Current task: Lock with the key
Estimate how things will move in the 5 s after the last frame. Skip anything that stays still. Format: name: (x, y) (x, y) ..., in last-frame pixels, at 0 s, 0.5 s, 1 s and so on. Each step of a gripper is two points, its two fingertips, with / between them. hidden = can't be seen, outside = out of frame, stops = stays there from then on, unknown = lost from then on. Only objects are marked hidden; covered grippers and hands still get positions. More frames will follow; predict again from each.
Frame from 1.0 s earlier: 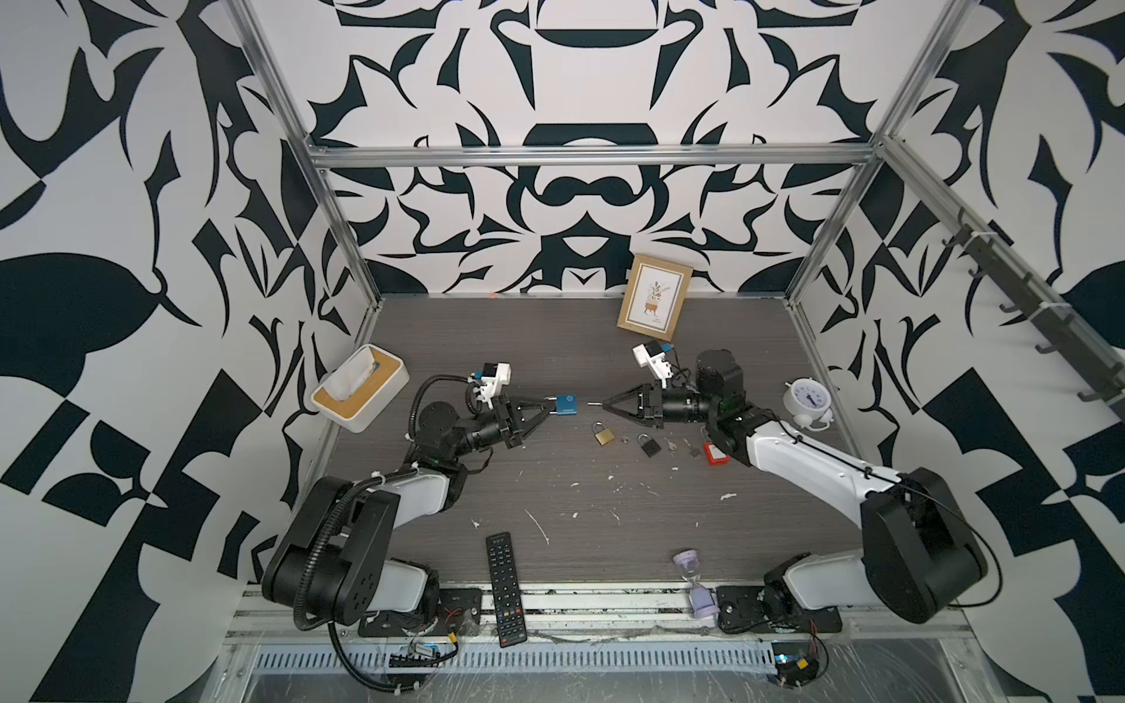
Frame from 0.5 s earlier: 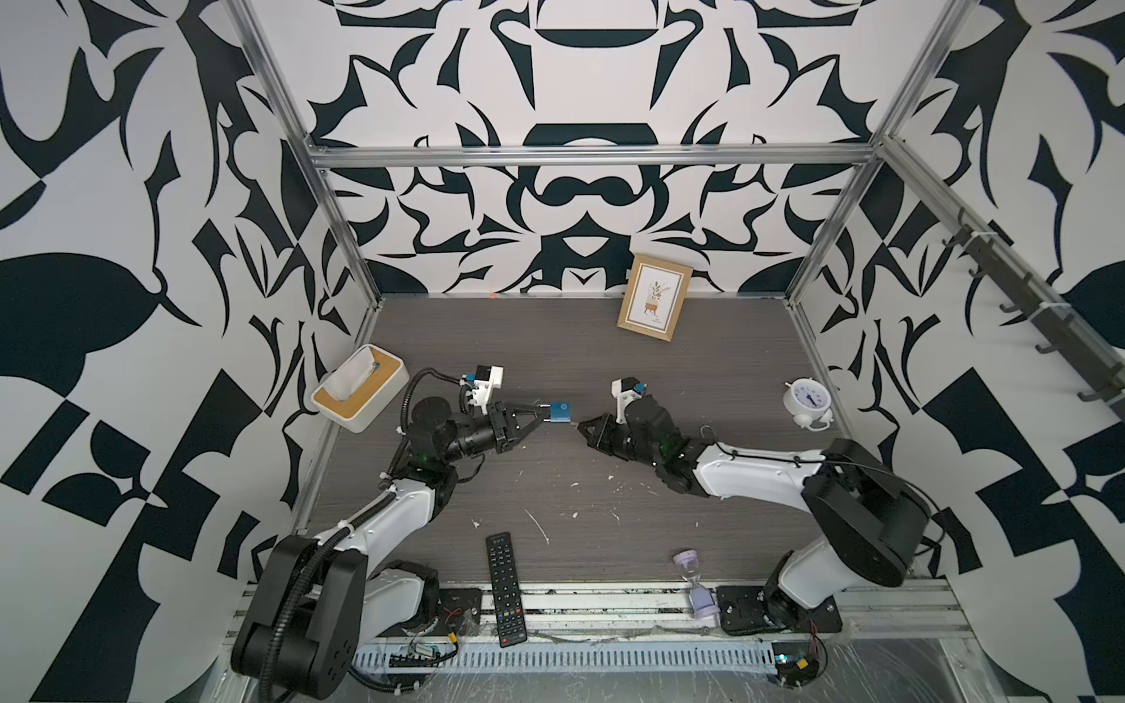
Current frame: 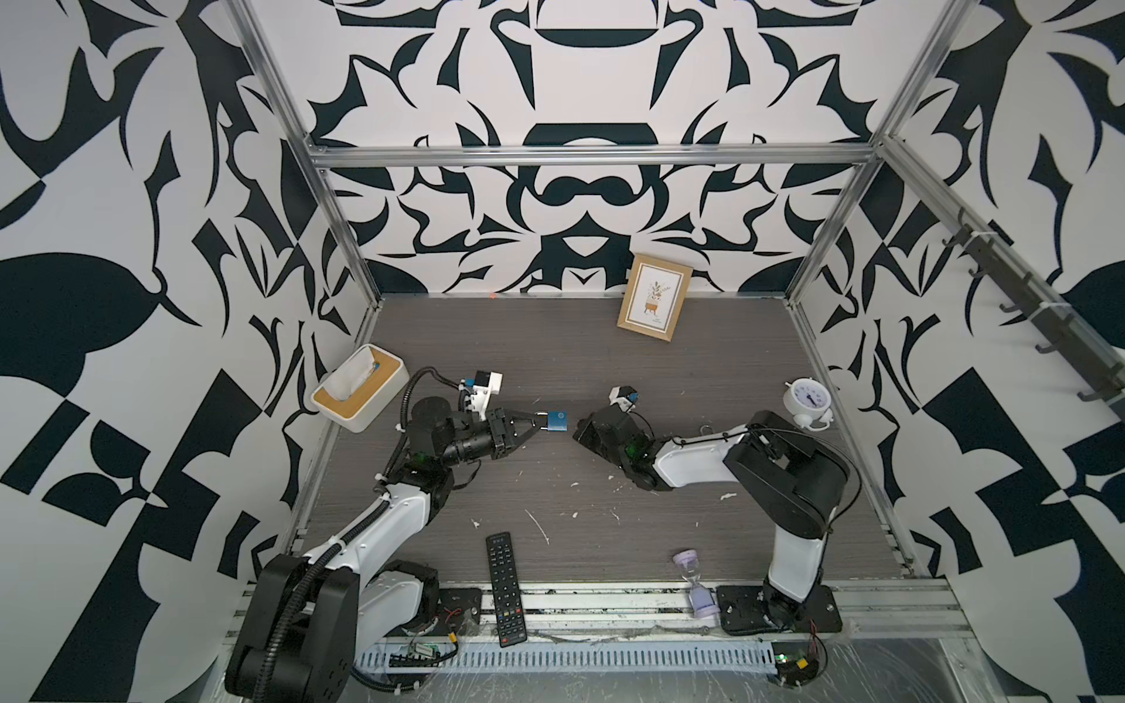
robot's left gripper: (544, 420)/(544, 419) (543, 421)/(544, 420) (543, 423)/(544, 422) (548, 423)/(549, 422) (549, 424)/(549, 423) (550, 422)/(550, 422) (550, 422)/(551, 422) (543, 426)/(551, 416) (491, 415)/(519, 400) (485, 429)/(515, 415) (490, 433)/(519, 418)
robot's right gripper: (581, 423)/(581, 423) (583, 430)/(584, 430) (586, 434)/(598, 444) (589, 409)/(594, 418) (576, 417)/(576, 422) (561, 423)/(561, 426) (559, 422)/(560, 425) (559, 421)/(560, 422) (541, 411)/(545, 413) (549, 422)/(552, 424) (552, 431)/(557, 435)

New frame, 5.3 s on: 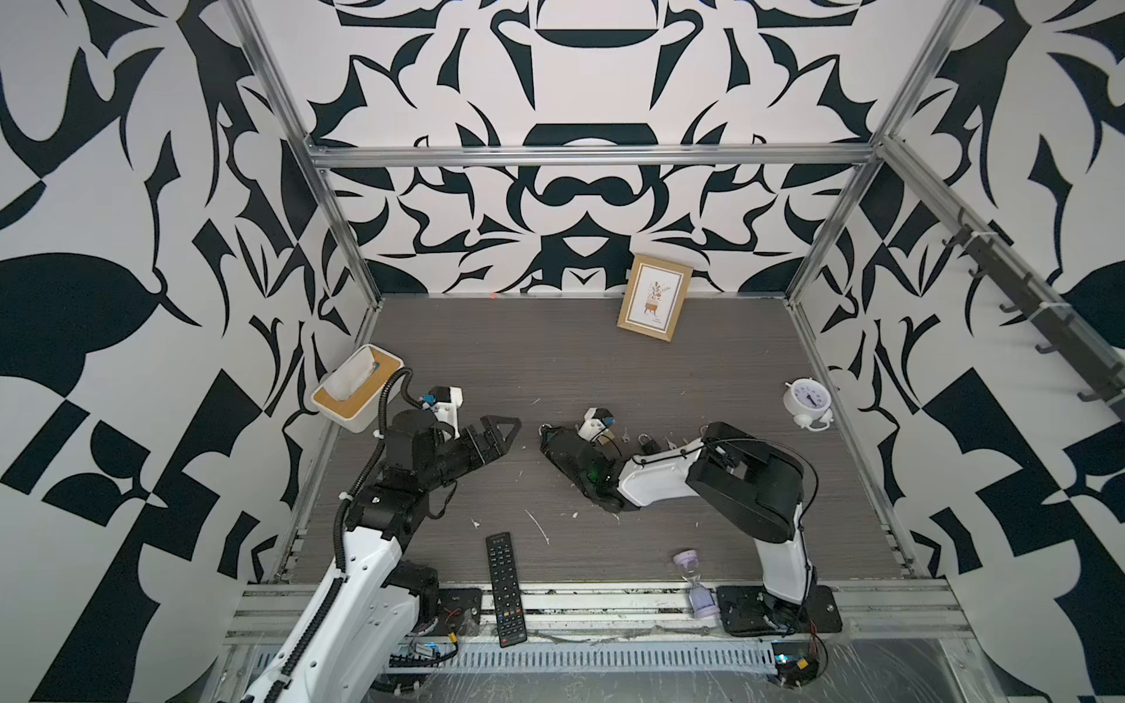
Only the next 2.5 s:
robot's left gripper: (490, 438)/(519, 423) (469, 433)/(502, 415) (408, 423)/(453, 414) (416, 404)/(458, 398) stops
robot's right gripper: (548, 430)/(559, 441) (569, 437)/(589, 452) (634, 394)/(677, 398) (717, 403)/(766, 406) stops

